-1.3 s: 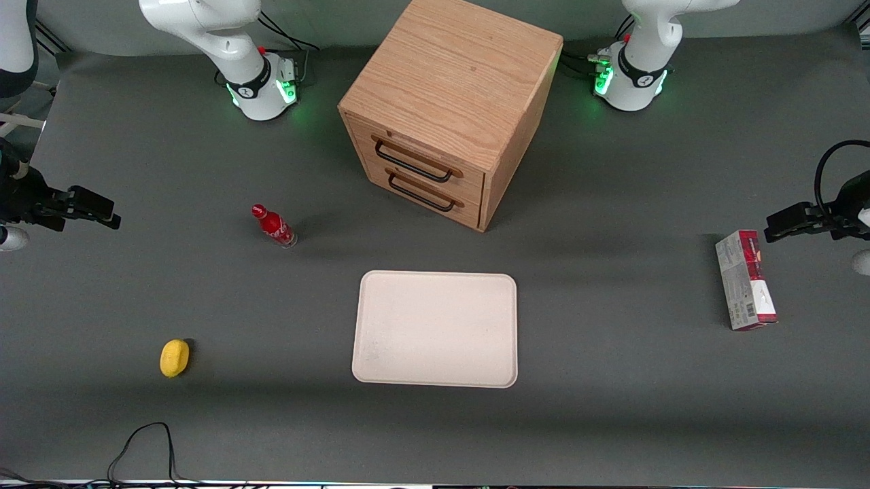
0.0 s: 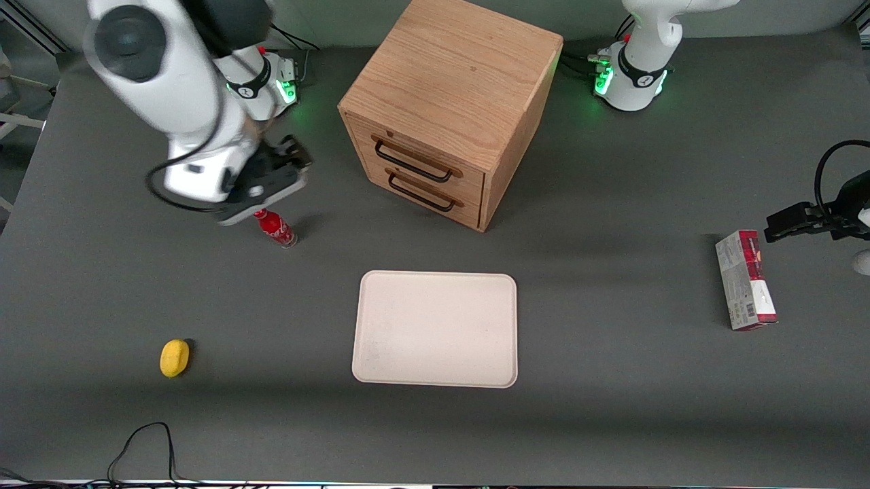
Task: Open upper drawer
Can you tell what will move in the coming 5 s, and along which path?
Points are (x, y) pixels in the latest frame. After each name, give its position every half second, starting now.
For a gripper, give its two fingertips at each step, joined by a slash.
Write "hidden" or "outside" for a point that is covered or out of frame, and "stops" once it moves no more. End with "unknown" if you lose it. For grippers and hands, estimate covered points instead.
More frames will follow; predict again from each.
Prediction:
wooden upper drawer with black handle: (447, 110) (447, 110) (447, 110) (447, 110) (447, 110) (447, 110) (447, 110) (446, 111) (439, 124) (431, 139) (423, 153)
gripper: (255, 203)/(301, 179) (336, 189)/(373, 159) (377, 175)/(410, 142) (386, 171)/(412, 132) (377, 186)/(402, 148) (386, 191)/(409, 155) (386, 198)/(409, 163) (386, 201)/(408, 166) (374, 214)/(397, 179) (364, 232)/(388, 197) (358, 252)/(384, 217)

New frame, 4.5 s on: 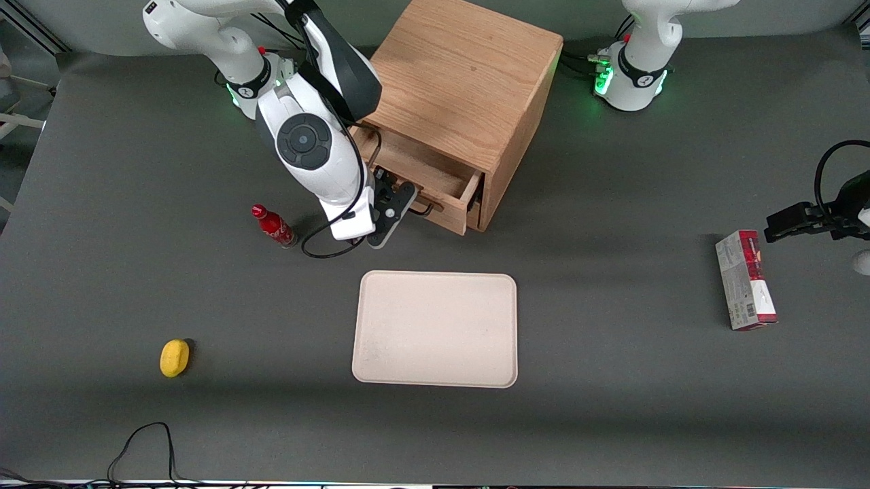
wooden upper drawer with black handle: (431, 140) (422, 154) (414, 168) (405, 184) (399, 196) (394, 205) stops
gripper: (364, 233)/(388, 198) (358, 253)/(383, 218) (348, 269)/(375, 234) (336, 284)/(363, 249) (324, 294)/(353, 260) (318, 303)/(348, 270) (315, 305)/(345, 270) (273, 292)/(311, 252) (162, 259)/(212, 231) (90, 234)/(144, 221) (63, 221)/(116, 214)

